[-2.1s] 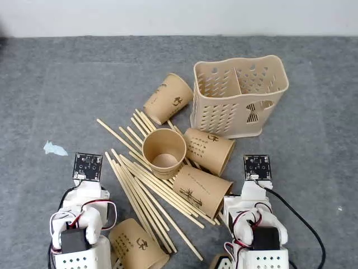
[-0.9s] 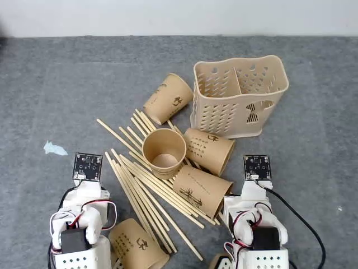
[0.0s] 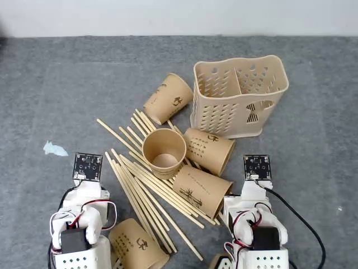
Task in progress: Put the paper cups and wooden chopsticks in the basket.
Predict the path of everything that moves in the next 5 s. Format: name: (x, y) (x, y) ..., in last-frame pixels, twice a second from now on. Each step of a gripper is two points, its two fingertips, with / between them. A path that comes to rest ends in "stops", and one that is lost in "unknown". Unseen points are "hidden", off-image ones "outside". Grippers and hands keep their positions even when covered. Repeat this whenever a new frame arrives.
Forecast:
brown paper cup: (164, 153) (164, 153) (164, 153) (164, 153) (164, 153) (164, 153) (164, 153) (160, 141) (156, 129) (232, 77) (251, 71)
left gripper: (94, 192)/(98, 192) (94, 192)/(98, 192) (94, 192)/(98, 192) (94, 192)/(98, 192) (94, 192)/(98, 192) (94, 192)/(98, 192) (94, 192)/(98, 192) (94, 192)/(98, 192) (94, 192)/(98, 192) (94, 192)/(98, 192) (85, 179)/(90, 178)
right gripper: (238, 194)/(243, 194) (241, 193)/(245, 193) (246, 182)/(250, 182) (245, 168)/(251, 168) (214, 163)/(228, 160) (187, 150)/(204, 144) (175, 151)/(191, 145) (176, 140)/(187, 136) (178, 129)/(183, 128) (256, 84)/(261, 84) (276, 78)/(286, 80)

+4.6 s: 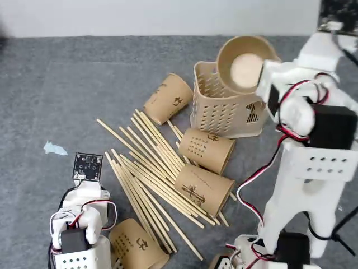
brown paper cup: (247, 66) (252, 73) (256, 79) (260, 85) stops
brown paper cup: (138, 247) (138, 247) (138, 247) (138, 247) (141, 245) (144, 244) (145, 245) (146, 245) (147, 246) (150, 246) (152, 247)
left gripper: (94, 192)/(98, 192) (83, 175)/(87, 175) (72, 159)/(76, 158) (61, 145)/(65, 144) (87, 163)/(90, 165) (134, 198)/(136, 201) (153, 215)/(154, 222) (157, 221)/(156, 233) (162, 226)/(160, 242) (170, 228)/(170, 247) (173, 232)/(173, 253)
right gripper: (272, 75)/(276, 75) (277, 79)/(288, 81) (283, 84)/(300, 87) (289, 89)/(310, 94) (298, 101)/(320, 107) (299, 110)/(321, 117) (297, 113)/(319, 120) (297, 113)/(318, 121) (296, 114)/(318, 122) (293, 117)/(315, 124) (289, 117)/(311, 123)

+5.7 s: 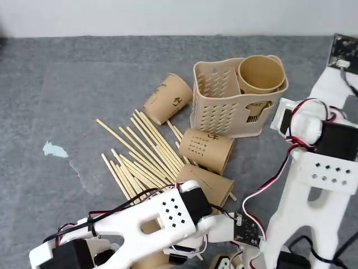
brown paper cup: (153, 248) (153, 248) (152, 247) (149, 243) (146, 240) (145, 240) (145, 239) (140, 236) (138, 238) (135, 241) (133, 242)
left gripper: (172, 240)/(172, 263) (172, 241)/(172, 265) (170, 238)/(168, 263) (169, 229)/(167, 252) (168, 220)/(166, 241) (168, 227)/(166, 248) (163, 219)/(161, 241) (146, 189)/(146, 209) (150, 205)/(149, 226) (154, 222)/(153, 243) (157, 236)/(156, 252)

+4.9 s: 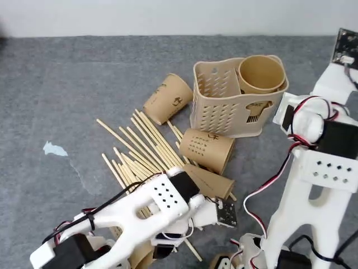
brown paper cup: (133, 243) (133, 239) (139, 234) (149, 216) (156, 181) (162, 147) (188, 101) (234, 55) (261, 51) (270, 68) (264, 76)
left gripper: (158, 235)/(156, 257) (156, 235)/(156, 241) (158, 226)/(158, 230) (158, 201)/(158, 205) (156, 167)/(157, 171) (154, 134)/(157, 137) (170, 84)/(174, 86) (208, 31)/(212, 33) (234, 30)/(239, 32) (224, 44)/(235, 45) (159, 39)/(191, 38)
right gripper: (285, 110)/(307, 115) (286, 105)/(308, 110) (288, 95)/(310, 101) (292, 99)/(314, 106) (303, 110)/(324, 119) (314, 122)/(335, 132) (320, 131)/(339, 143) (319, 137)/(339, 149) (323, 138)/(342, 150) (320, 138)/(340, 150) (314, 137)/(334, 148)

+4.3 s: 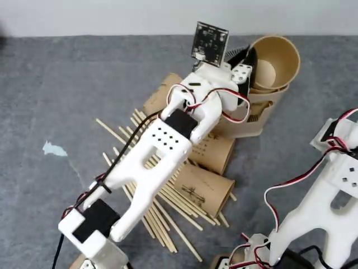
brown paper cup: (272, 66) (267, 73) (261, 80) stops
brown paper cup: (204, 189) (204, 189) (204, 189) (204, 189) (204, 189) (204, 189) (204, 189) (204, 189) (201, 190) (198, 192) (194, 194)
left gripper: (249, 46)/(253, 48) (185, 41)/(209, 41) (120, 35)/(164, 34) (84, 63)/(126, 63) (48, 90)/(89, 93) (27, 107)/(67, 111) (29, 108)/(68, 113) (30, 110)/(69, 115) stops
right gripper: (323, 138)/(342, 150) (317, 138)/(336, 149) (310, 137)/(331, 147) (278, 153)/(298, 158) (245, 170)/(266, 168) (224, 181)/(245, 176) (219, 186)/(239, 180) (214, 190)/(234, 183) (211, 193)/(227, 186) (208, 193)/(221, 187) (205, 194)/(214, 189)

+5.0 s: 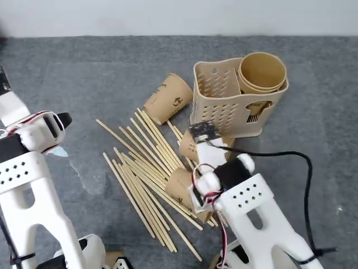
brown paper cup: (194, 194) (192, 178) (190, 161) (203, 137) (239, 103) (276, 68) (290, 55) (282, 61) (271, 69) (262, 76) (262, 76)
left gripper: (31, 111)/(70, 117) (31, 112)/(71, 117) (32, 112)/(71, 118) (32, 113)/(72, 119) (33, 113)/(72, 120) (33, 114)/(73, 121) (34, 114)/(73, 121) stops
right gripper: (205, 194)/(214, 189) (208, 181)/(215, 177) (211, 168)/(216, 165) (228, 148)/(232, 145) (267, 115)/(271, 112) (306, 83)/(309, 80) (323, 65)/(326, 63) (314, 76)/(320, 71) (296, 98)/(309, 89) (273, 125)/(291, 116) (247, 149)/(267, 141)

